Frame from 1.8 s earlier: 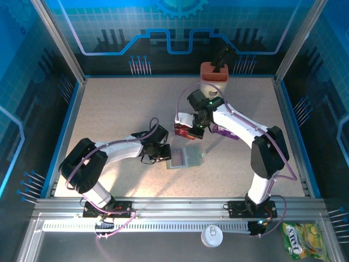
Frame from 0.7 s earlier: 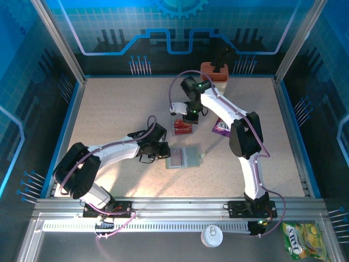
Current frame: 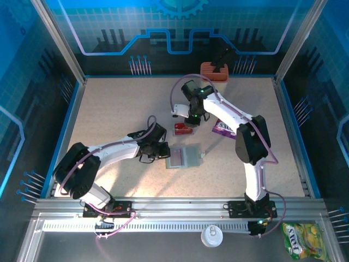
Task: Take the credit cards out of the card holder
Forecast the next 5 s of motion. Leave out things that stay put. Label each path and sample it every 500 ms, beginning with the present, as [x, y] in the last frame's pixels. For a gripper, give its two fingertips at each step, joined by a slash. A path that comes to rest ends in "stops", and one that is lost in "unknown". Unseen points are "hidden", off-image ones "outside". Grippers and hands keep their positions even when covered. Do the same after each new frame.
robot's left gripper: [166, 155]/[168, 155] [169, 153]/[170, 153] [166, 158]/[166, 158] [166, 158]/[166, 158] [166, 159]/[166, 159] [166, 159]/[166, 159] [166, 159]/[166, 159] [166, 158]/[166, 158] [168, 156]/[171, 155] [172, 157]/[177, 155] [174, 157]/[178, 156]
robot's right gripper: [189, 125]/[189, 122] [182, 139]/[185, 136] [180, 147]/[182, 147] [175, 151]/[179, 152] [174, 155]/[179, 155] [174, 156]/[179, 157] [176, 157]/[181, 157] [179, 157]/[184, 157] [181, 157]/[185, 157] stops

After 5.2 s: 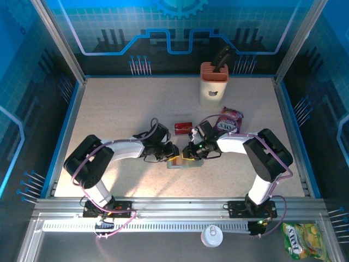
robot's left gripper: [176, 157]/[179, 155] [178, 156]/[180, 155] [183, 153]/[186, 151] [189, 155]/[195, 152] [185, 153]/[191, 150] [173, 154]/[177, 152] [172, 156]/[172, 156] [171, 159]/[171, 159] stops
robot's right gripper: [183, 157]/[185, 158] [183, 158]/[186, 158] [192, 150]/[197, 150] [203, 146]/[209, 146] [202, 151]/[208, 151] [197, 150]/[202, 150] [183, 152]/[188, 152] [178, 156]/[183, 157] [178, 157]/[182, 157] [179, 157]/[184, 157] [181, 157]/[186, 158]

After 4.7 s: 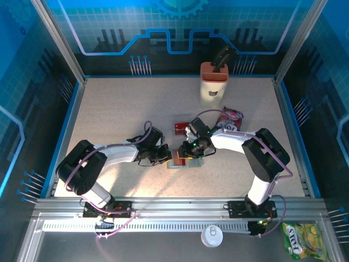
red credit card: [179, 157] [181, 157] [181, 157] [181, 157] [181, 157] [181, 157] [181, 157] [181, 157] [181, 157] [185, 156] [189, 149]
robot's right gripper: [180, 157]/[184, 157] [181, 157]/[186, 158] [181, 156]/[186, 157] [179, 156]/[184, 157] [178, 156]/[182, 156] [178, 156]/[183, 156] [182, 155]/[187, 155] [182, 157]/[187, 158] [183, 157]/[185, 158] [187, 156]/[188, 156] [193, 151]/[193, 151]

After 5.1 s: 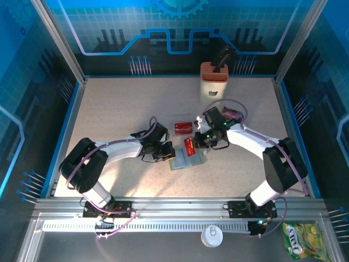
red credit card: [190, 146] [188, 135] [184, 127] [184, 124] [184, 127] stops
robot's left gripper: [174, 157]/[174, 157] [173, 158]/[174, 158] [172, 157]/[172, 157] [171, 157]/[171, 157] [170, 157]/[171, 156] [169, 156]/[170, 156] [168, 157]/[168, 157] stops
robot's right gripper: [193, 146]/[193, 146] [192, 131]/[192, 131] [186, 125]/[186, 125] [187, 121]/[187, 121] [187, 125]/[187, 123] [186, 122]/[187, 119] [182, 136]/[185, 134] [180, 146]/[184, 146] [178, 157]/[182, 157] [174, 157]/[179, 157] [175, 159]/[179, 160]

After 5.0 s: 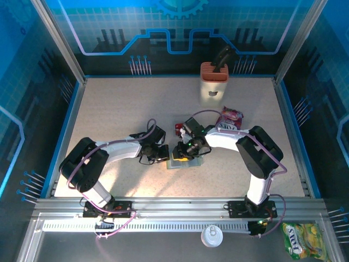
robot's left gripper: [167, 159]/[167, 159] [167, 159]/[167, 159] [167, 156]/[168, 156] [170, 157]/[173, 156] [172, 157]/[176, 155] [172, 157]/[175, 156] [172, 157]/[176, 156] [173, 157]/[177, 155] [174, 157]/[178, 155] stops
robot's right gripper: [175, 159]/[179, 160] [177, 159]/[182, 159] [177, 159]/[182, 160] [179, 159]/[183, 159] [179, 159]/[182, 160] [180, 159]/[182, 159] [182, 160]/[183, 161] [183, 160]/[183, 161] [183, 160]/[183, 161] [183, 156]/[185, 156] [184, 159]/[185, 160]

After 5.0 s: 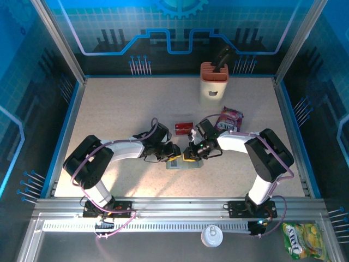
robot's left gripper: [176, 157]/[180, 155] [180, 156]/[184, 154] [187, 153]/[192, 151] [190, 152]/[196, 150] [189, 144]/[195, 142] [184, 134]/[189, 132] [175, 148]/[178, 147] [171, 157]/[172, 157] [169, 160]/[170, 160] stops
robot's right gripper: [184, 159]/[185, 160] [189, 153]/[190, 153] [194, 150]/[195, 150] [197, 149]/[198, 150] [197, 148]/[198, 149] [193, 153]/[194, 153] [185, 155]/[186, 155] [181, 155]/[184, 156] stops

